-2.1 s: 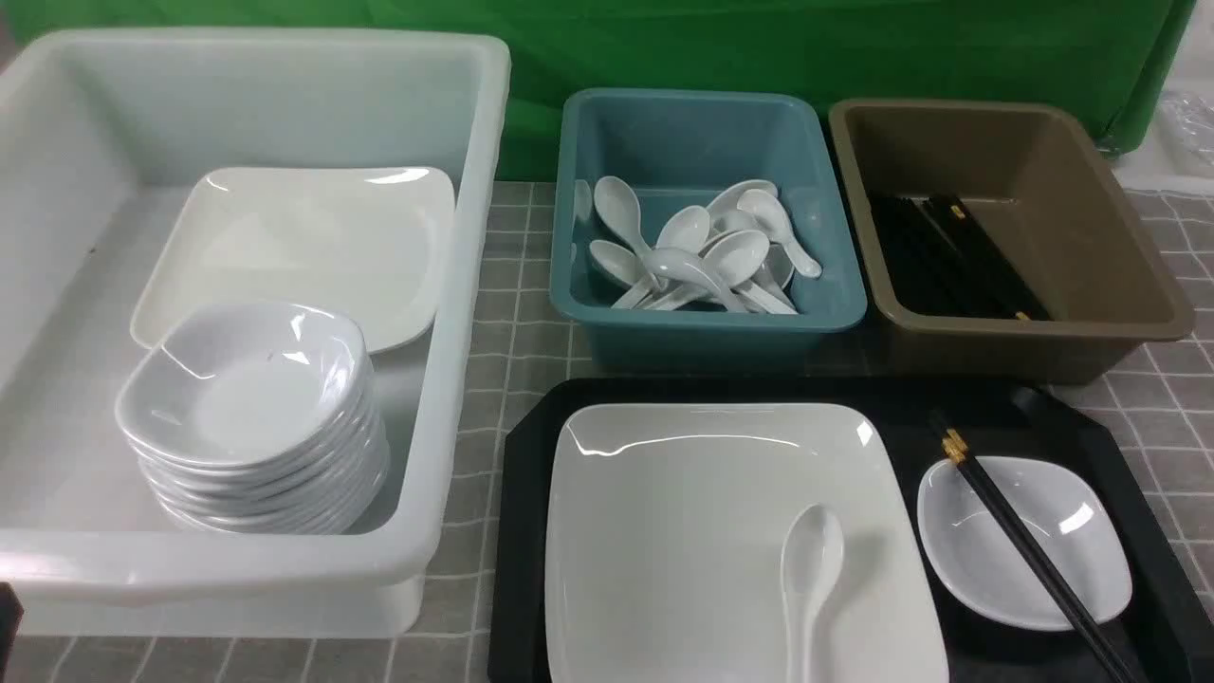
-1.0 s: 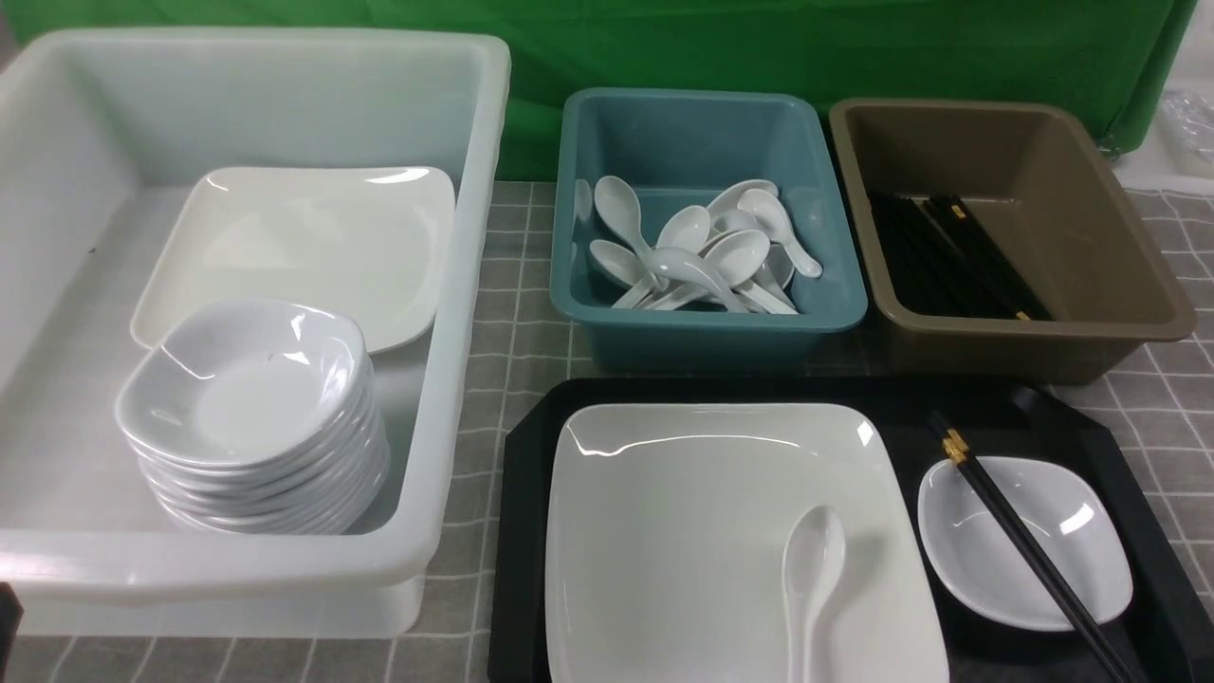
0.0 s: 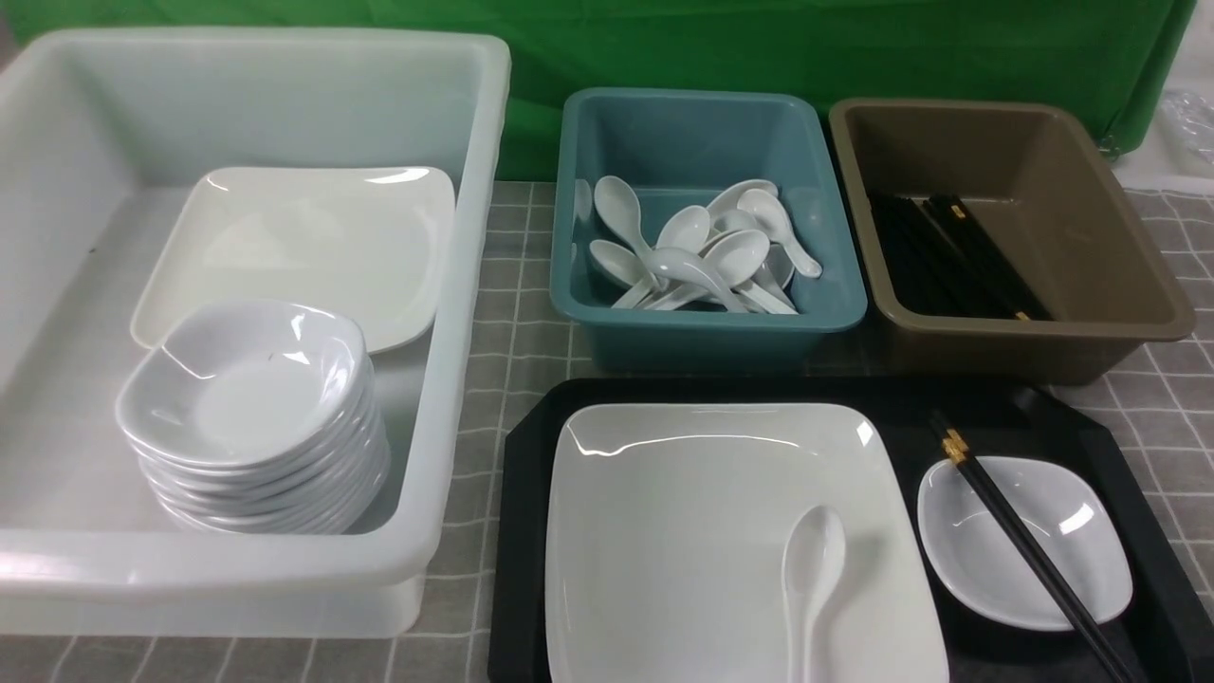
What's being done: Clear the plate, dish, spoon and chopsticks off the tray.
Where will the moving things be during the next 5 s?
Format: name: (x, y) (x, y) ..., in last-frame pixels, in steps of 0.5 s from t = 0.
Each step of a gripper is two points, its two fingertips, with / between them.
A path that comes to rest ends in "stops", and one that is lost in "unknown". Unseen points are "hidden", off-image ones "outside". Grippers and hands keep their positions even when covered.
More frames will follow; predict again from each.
black chopsticks: (1036, 552) (1036, 552) (1036, 552) (1036, 552) (1042, 552) (1059, 491) (1005, 197) (969, 166) (941, 247) (935, 264) (935, 264)
robot's left gripper: outside (217, 401)/(219, 402) (351, 456)/(353, 457) (359, 496)/(360, 498) (355, 498)/(356, 500) (354, 498)/(355, 499) (319, 311)/(321, 312) (344, 386)/(345, 388) (324, 397)/(325, 399) stops
robot's right gripper: outside outside (1139, 506)/(1173, 499) (1019, 454)/(1074, 439) (966, 499)/(1019, 487) (1000, 490)/(1015, 484) (961, 131)/(977, 131) (951, 76)/(1004, 85) (1049, 154)/(1084, 145) (951, 597)/(991, 526) (940, 580)/(974, 528)

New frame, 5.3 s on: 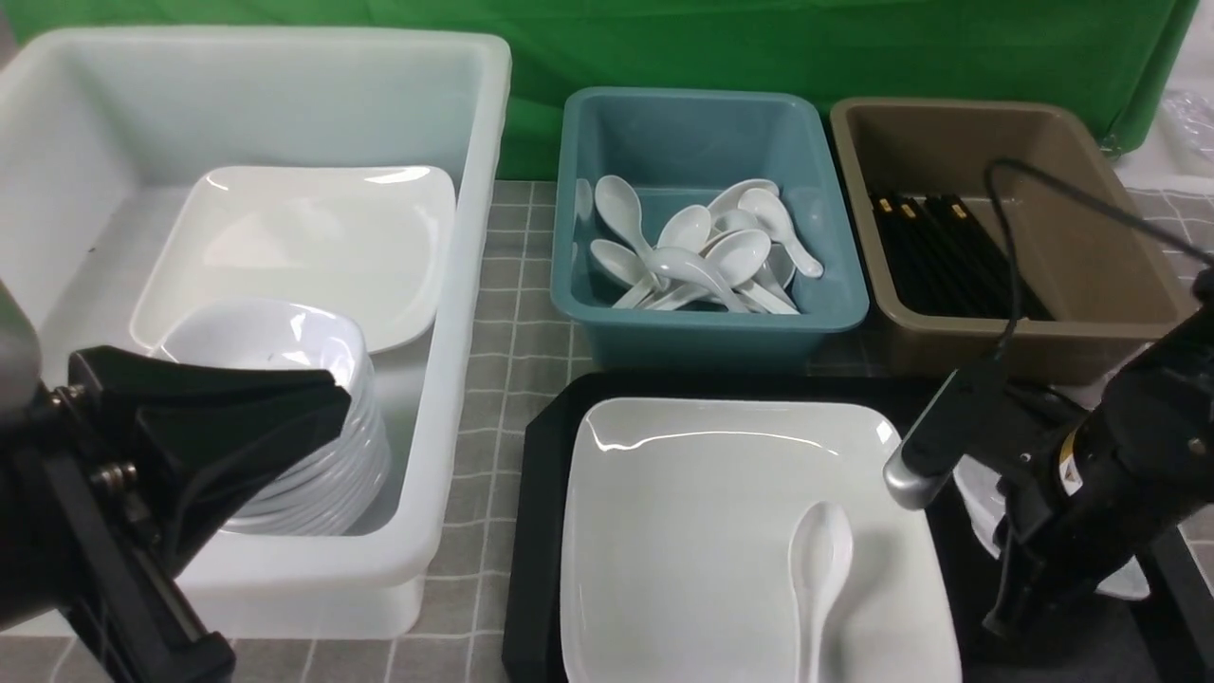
small white dish: (1047, 524) (763, 205) (243, 360) (243, 366) stops
robot's left gripper: (325, 406)/(326, 408) (155, 372)/(157, 373) outside outside outside (361, 522)/(363, 523) (759, 660)/(764, 663) (777, 635)/(850, 681) (778, 592)/(797, 607) (712, 127)/(734, 140) (634, 134)/(688, 169)
robot's right gripper: (961, 525)/(971, 511) (783, 198)/(790, 190) (131, 262)/(138, 251) (131, 377)/(157, 318) (324, 183)/(363, 120) (1058, 360)/(1069, 351) outside outside outside outside outside

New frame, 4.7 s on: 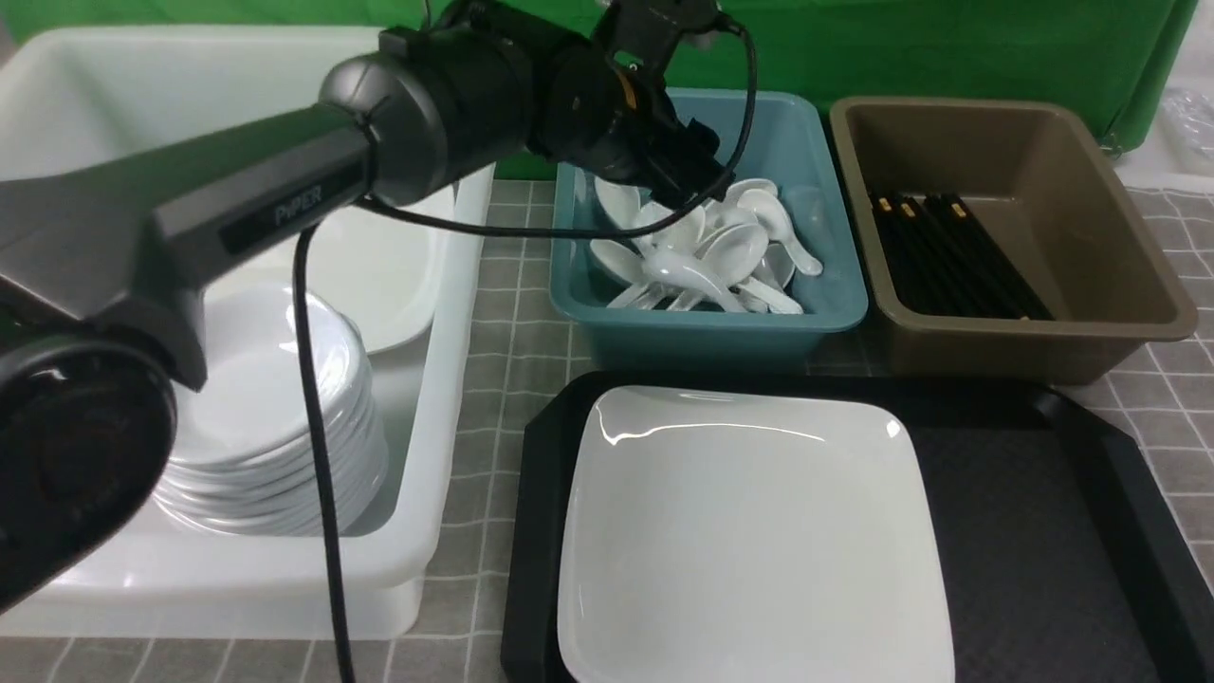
large white square plate: (753, 544) (753, 544) (753, 544) (753, 544) (755, 541) (770, 554) (798, 494) (641, 396) (436, 294) (231, 192) (251, 219)
robot's left gripper: (655, 145)/(704, 172) (665, 336)/(669, 344) (606, 662)/outside (619, 654)/outside (617, 629)/outside outside (653, 637)/(652, 645) (468, 283)/(471, 293) (185, 149)/(189, 155) (266, 192)/(269, 196) (315, 224)/(318, 228)
robot's right gripper: outside outside outside outside outside outside outside outside (1167, 290)/(1171, 286) (1168, 344)/(1172, 340) (1168, 360)/(1172, 356)

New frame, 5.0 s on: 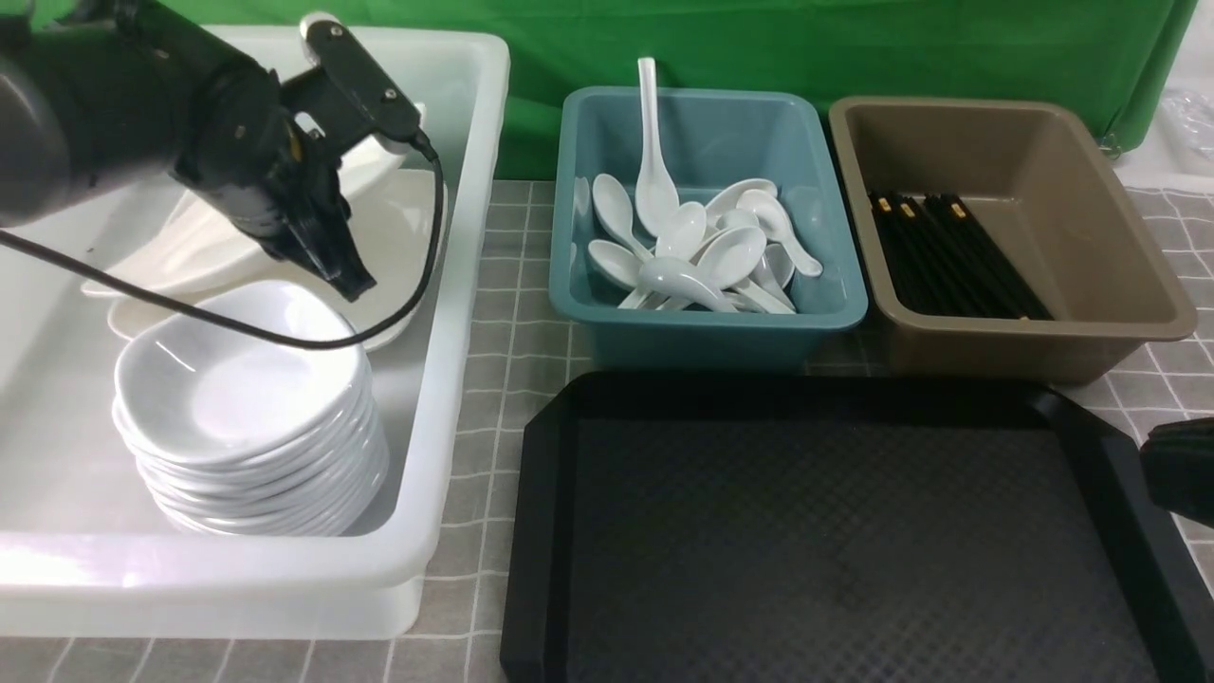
large white square plate: (250, 218) (254, 229) (253, 230) (251, 230) (253, 230) (259, 235) (267, 244) stops
robot's left gripper: (312, 222)/(315, 226) (328, 235)/(339, 248) (310, 233)/(338, 268) (296, 217)/(325, 253) (313, 227)/(343, 260) (339, 261)/(351, 273) (340, 252)/(387, 299) (323, 40)/(337, 48) (129, 274)/(131, 275) (117, 382)/(118, 383) (165, 473)/(166, 473)
robot's right gripper: (1168, 358)/(1172, 354) (1165, 384)/(1169, 381) (1166, 427)/(1172, 421) (1163, 436)/(1169, 430) (1159, 444)/(1165, 438) (1154, 461)/(1159, 455) (1145, 486)/(1150, 479) (1147, 497)/(1154, 487) (1151, 499)/(1154, 494) (1150, 503)/(1156, 494) outside

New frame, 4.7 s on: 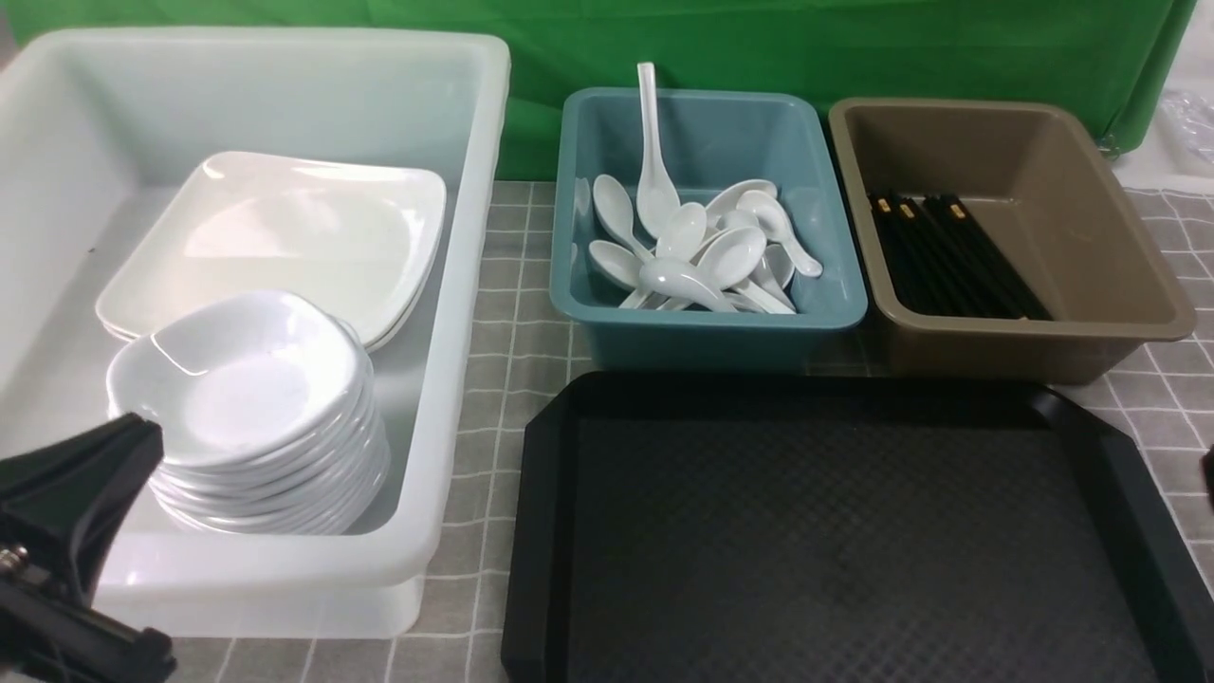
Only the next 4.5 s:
robot's left gripper: (145, 430)/(147, 431) (171, 488)/(172, 488) (171, 489)/(173, 490) (170, 489)/(171, 489) outside outside outside stops
robot's right gripper: (1202, 406)/(1209, 400) outside outside outside outside outside outside outside stops

